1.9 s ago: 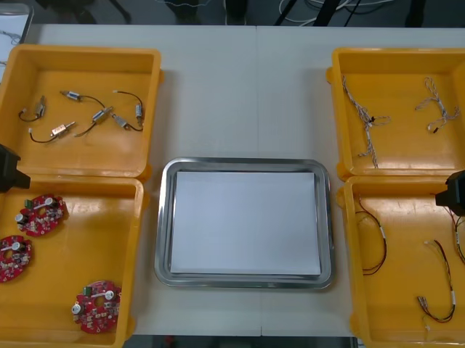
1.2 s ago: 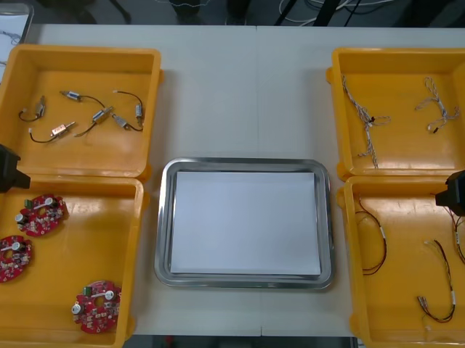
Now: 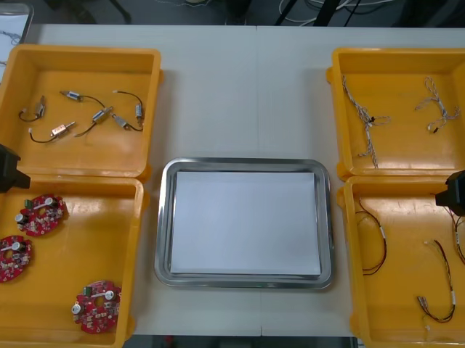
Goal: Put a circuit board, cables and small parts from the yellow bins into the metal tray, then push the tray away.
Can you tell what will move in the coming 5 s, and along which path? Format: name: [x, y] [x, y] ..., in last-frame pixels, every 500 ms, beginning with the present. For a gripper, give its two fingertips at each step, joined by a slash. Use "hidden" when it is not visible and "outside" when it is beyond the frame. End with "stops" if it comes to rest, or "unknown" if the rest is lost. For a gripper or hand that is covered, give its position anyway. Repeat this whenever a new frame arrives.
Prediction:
robot's left gripper: [26, 185]/outside [26, 185]/outside [26, 185]/outside [26, 185]/outside [26, 185]/outside [25, 195]/outside [35, 199]/[7, 204] [54, 217]/[27, 220] [74, 239]/[50, 248] [87, 267]/[63, 272] [95, 280]/[71, 283]
robot's right gripper: [437, 201]/outside [437, 201]/outside [437, 201]/outside [437, 201]/outside [437, 202]/outside [443, 209]/outside [452, 224]/outside outside [460, 261]/outside [449, 274]/outside [444, 287]/outside

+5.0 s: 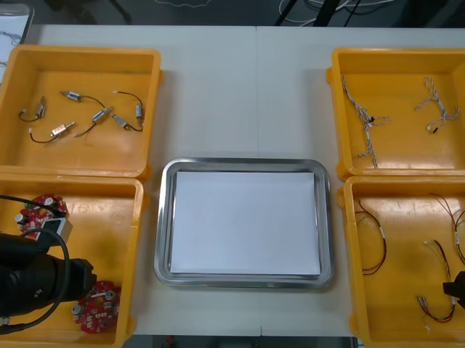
red round circuit board: [97, 307] [97, 307] [95, 307] [93, 307] [92, 307] [79, 278] [64, 242] [70, 225] [119, 222] [174, 229] [200, 241]
red, black and yellow cable: [440, 289] [440, 289] [440, 289] [439, 289] [440, 289] [441, 288] [457, 276] [464, 263] [449, 232] [410, 223] [372, 226]
robot's left gripper: [95, 280]/[71, 283] [95, 289]/[71, 292] [95, 290]/[71, 293] [92, 293]/[73, 295] [86, 292]/[82, 293] [78, 267]/[74, 269] [52, 230]/[47, 231] [61, 211]/[55, 211] [111, 209]/[106, 209] [170, 211]/[165, 211] [194, 227]/[189, 227]
robot's right gripper: [444, 287]/outside [438, 291]/[463, 291] [435, 291]/[459, 291] [438, 290]/[463, 290] [448, 289]/[449, 289] [447, 288]/[448, 288] outside outside [460, 222]/[461, 222] [413, 213]/[413, 213] [375, 217]/[375, 217]

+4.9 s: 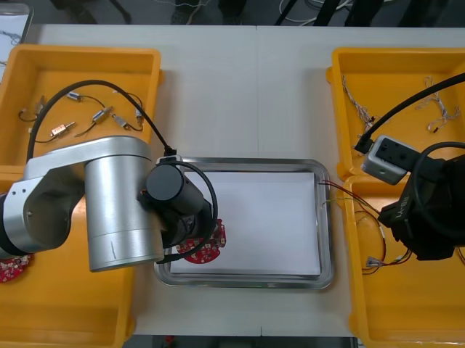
red, black and yellow cable: [376, 227] [355, 222] [355, 222] [358, 223] [362, 223] [339, 229] [311, 237] [290, 245] [282, 250] stops
robot's left gripper: [192, 225]/[188, 226] [193, 235]/[189, 236] [200, 234]/[181, 237] [202, 230]/[179, 233] [178, 195]/[153, 203] [127, 164]/[100, 172] [92, 145]/[64, 151] [76, 134]/[49, 138] [64, 132]/[40, 128] [52, 123]/[31, 114] [60, 119]/[40, 112]
robot's right gripper: [381, 218]/[381, 217] [362, 212]/[362, 212] [362, 211]/[363, 211] [367, 212]/[367, 212] [371, 212]/[371, 212] [350, 219]/[350, 218] [310, 228]/[310, 228] [291, 237]/[291, 237] [281, 240]/[281, 239] [280, 244]/[280, 244] [280, 248]/[277, 224]

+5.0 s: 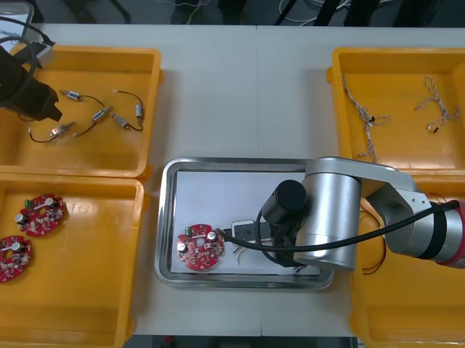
small silver solenoid with black lead: [55, 133] [55, 133] [55, 133] [55, 133] [53, 136] [53, 136] [47, 123] [59, 111] [91, 122] [134, 148] [178, 175]
robot's left gripper: [60, 119]/[40, 112] [63, 124]/[43, 117] [68, 130]/[48, 124] [71, 138]/[52, 132] [65, 135]/[59, 133] [64, 135]/[58, 134] [61, 125]/[55, 123] [67, 110]/[60, 110] [110, 115]/[102, 114] [159, 139]/[151, 139] [189, 172]/[181, 173]
robot's right gripper: [280, 248]/[277, 224] [283, 228]/[283, 203] [291, 197]/[295, 171] [312, 151]/[324, 128] [362, 112]/[382, 94] [400, 101]/[424, 87] [419, 108]/[444, 98] [421, 115]/[447, 109] [423, 116]/[449, 115] [396, 119]/[420, 122] [371, 119]/[394, 122]

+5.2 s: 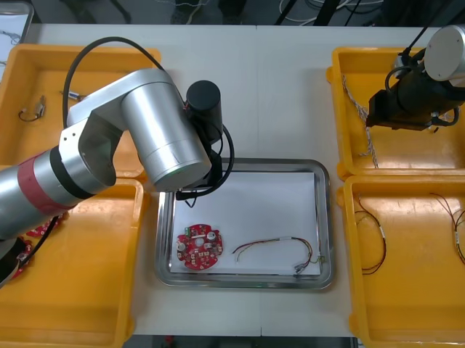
white twisted cable: [368, 129] [368, 129] [368, 129] [368, 129] [368, 129] [368, 129] [370, 129] [373, 130] [393, 122] [406, 112] [414, 92]
white twisted cable: [359, 106] [359, 106] [359, 106] [359, 106] [359, 106] [359, 106] [360, 107] [363, 108] [376, 108] [387, 108] [390, 112]
robot's left gripper: [198, 181]/[191, 182] [203, 184]/[197, 185] [204, 195]/[198, 195] [209, 191]/[191, 192] [211, 187]/[189, 189] [185, 162]/[161, 168] [141, 135]/[115, 138] [112, 122]/[86, 126] [103, 122]/[79, 125] [94, 119]/[73, 115] [82, 110]/[63, 101]
robot's right gripper: [369, 125]/[390, 128] [365, 130]/[387, 132] [363, 131]/[384, 134] [361, 130]/[382, 132] [362, 136]/[382, 138] [361, 136]/[381, 139] [370, 138]/[370, 138] [374, 137]/[374, 137] [394, 125]/[394, 125] [403, 113]/[404, 113] [407, 87]/[407, 87]

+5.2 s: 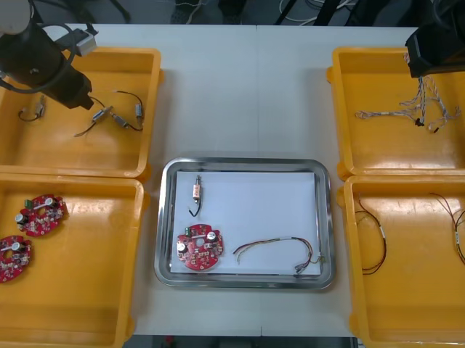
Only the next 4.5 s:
small silver solenoid with black lead: [97, 119] [97, 119] [97, 119] [97, 119] [97, 119] [97, 119] [97, 119] [97, 120] [96, 122] [84, 125]
white twisted cable: [417, 85] [412, 80] [374, 96] [332, 128] [299, 162] [278, 189] [275, 198] stops
robot's left gripper: [90, 108]/[72, 97] [104, 107]/[86, 97] [105, 105]/[87, 96] [107, 116]/[90, 106] [108, 124]/[91, 115] [110, 122]/[93, 113] [111, 123]/[94, 113] [105, 120]/[100, 117] [105, 120]/[99, 117] [92, 126]/[87, 123]
robot's right gripper: [413, 77]/[414, 77] [415, 65]/[416, 65] [365, 86]/[365, 86] [300, 129]/[301, 128] [279, 167]/[279, 166] [267, 186]/[267, 186] [263, 202]/[263, 202] [269, 203]/[269, 202] [284, 215]/[284, 192] [299, 203]/[301, 178]

